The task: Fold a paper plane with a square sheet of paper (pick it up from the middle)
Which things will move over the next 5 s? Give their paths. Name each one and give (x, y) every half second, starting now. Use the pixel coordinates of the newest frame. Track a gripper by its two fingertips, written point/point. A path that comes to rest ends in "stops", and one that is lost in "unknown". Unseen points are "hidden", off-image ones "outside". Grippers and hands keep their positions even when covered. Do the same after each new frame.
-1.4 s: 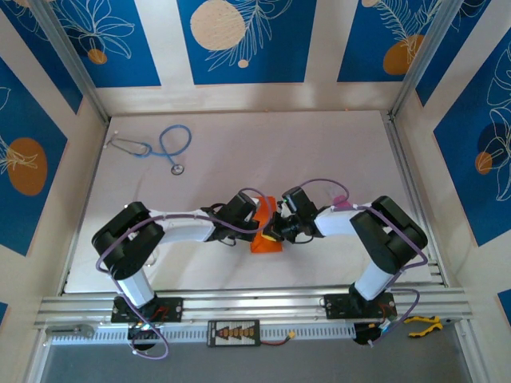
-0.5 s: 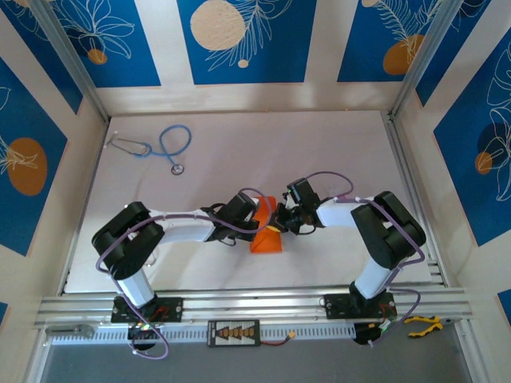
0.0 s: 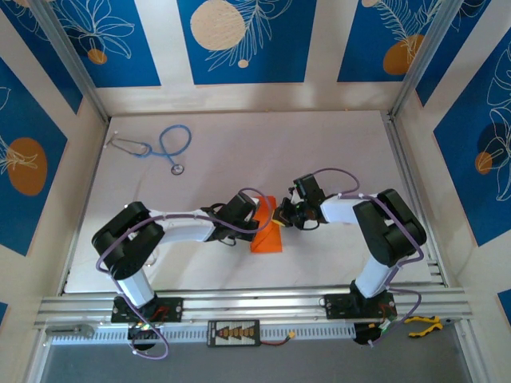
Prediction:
robot's left gripper: (253, 230)/(253, 230) (253, 231)/(253, 231) (252, 231)/(252, 231) (248, 225)/(252, 226) (259, 234)/(259, 234) (264, 246)/(265, 246) (259, 250)/(259, 250) (255, 246)/(256, 247) (250, 247)/(251, 247) (246, 246)/(247, 246) (255, 243)/(255, 243)
robot's right gripper: (274, 219)/(275, 219) (277, 212)/(277, 212) (262, 228)/(262, 228) (263, 231)/(264, 231) stops

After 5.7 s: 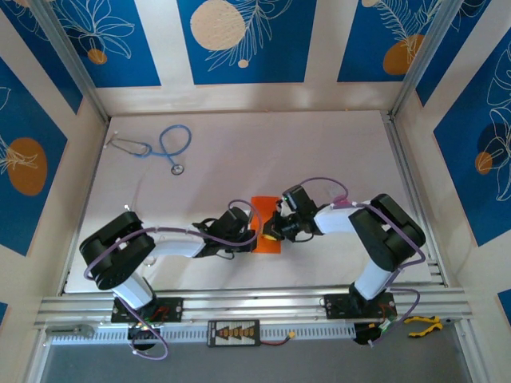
robot's left gripper: (254, 244)/(254, 244) (253, 245)/(253, 245) (252, 245)/(252, 245) (252, 245)/(252, 245) (264, 241)/(265, 241) (254, 247)/(254, 247) (259, 240)/(259, 240) (250, 248)/(251, 248) (245, 248)/(245, 248) (255, 245)/(255, 245) (255, 245)/(255, 245)
robot's right gripper: (264, 233)/(265, 233) (279, 217)/(279, 217) (267, 223)/(268, 223) (267, 227)/(267, 228) stops

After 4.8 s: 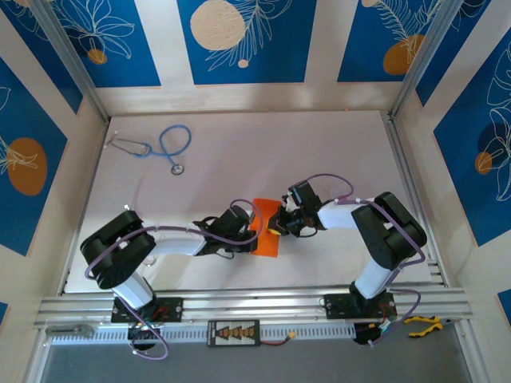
orange folded paper: (266, 227) (267, 229) (269, 231) (264, 235) (264, 235) (264, 235) (264, 235) (264, 235) (262, 234) (260, 232) (287, 190)
robot's left gripper: (255, 245)/(255, 245) (255, 245)/(255, 245) (255, 245)/(255, 245) (258, 246)/(259, 246) (259, 233)/(260, 233) (256, 241)/(256, 241) (255, 245)/(255, 245) (255, 245)/(255, 245) (254, 245)/(255, 245) (251, 239)/(253, 239) (214, 227)/(222, 227)
robot's right gripper: (269, 228)/(270, 228) (272, 229)/(272, 229) (286, 221)/(287, 221) (285, 238)/(287, 238) (280, 249)/(284, 251) (278, 256)/(283, 259) (271, 255)/(281, 261) (265, 243)/(275, 250) (265, 230)/(271, 235) (270, 230)/(271, 230) (291, 188)/(291, 188)

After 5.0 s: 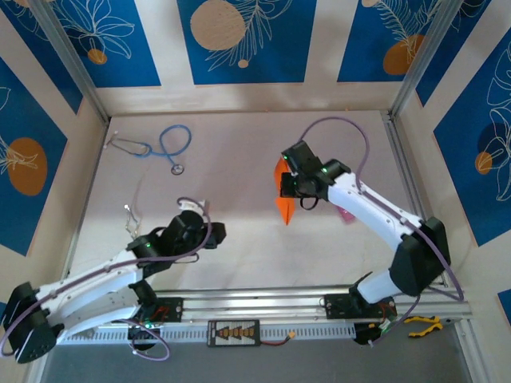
orange folded paper: (287, 190) (271, 213) (251, 225) (251, 225) (251, 226) (251, 224) (251, 224) (252, 225) (252, 226) (249, 225) (247, 226)
robot's left gripper: (215, 227)/(223, 227) (185, 234)/(194, 232) (186, 236)/(194, 234) (214, 239)/(225, 236) (227, 235)/(236, 231) (233, 241)/(239, 238) (234, 240)/(238, 238) (237, 233)/(241, 231) (236, 232)/(236, 232) (233, 228)/(233, 228) (231, 229)/(231, 229)
robot's right gripper: (290, 188)/(291, 188) (267, 209)/(267, 209) (240, 228)/(252, 224) (263, 221)/(264, 222) (259, 228)/(259, 229) (259, 228)/(259, 228) (258, 228)/(259, 228) (258, 228)/(259, 228) (257, 229)/(261, 230) (247, 241)/(254, 237) (239, 243)/(248, 232)

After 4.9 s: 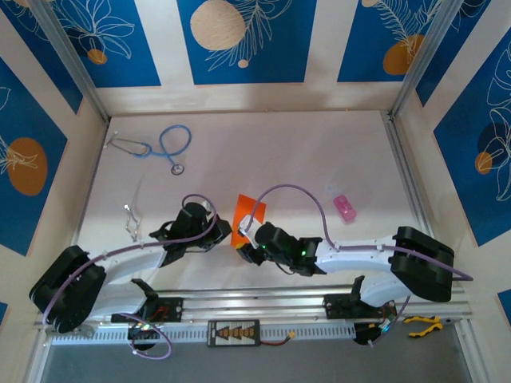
orange folded paper: (248, 226) (244, 224) (241, 223) (240, 223) (240, 223) (240, 223) (240, 223) (239, 226) (239, 230) (239, 233) (239, 235)
robot's left gripper: (232, 229)/(232, 229) (229, 228)/(229, 228) (225, 227)/(225, 227) (225, 228)/(225, 228) (225, 228)/(225, 228) (225, 228)/(225, 228) (225, 228)/(225, 228) (223, 230)/(226, 228) (223, 221)/(228, 218) (238, 226)/(239, 225) (238, 230)/(239, 229)
robot's right gripper: (241, 244)/(249, 235) (241, 244)/(247, 234) (246, 242)/(253, 232) (245, 246)/(251, 236) (232, 253)/(238, 241) (226, 247)/(232, 238) (230, 242)/(232, 239) (234, 242)/(234, 242) (241, 249)/(241, 249) (239, 253)/(239, 253) (243, 243)/(243, 243)

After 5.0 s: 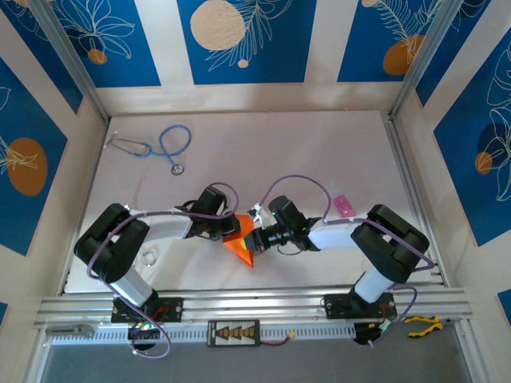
robot's left gripper: (238, 230)/(239, 229) (237, 227)/(239, 226) (237, 226)/(239, 225) (236, 228)/(237, 228) (236, 228)/(237, 228) (236, 228)/(238, 227) (237, 228)/(238, 227) (237, 227)/(239, 227) (237, 225)/(240, 224) (233, 219)/(234, 219) (235, 229)/(236, 229)

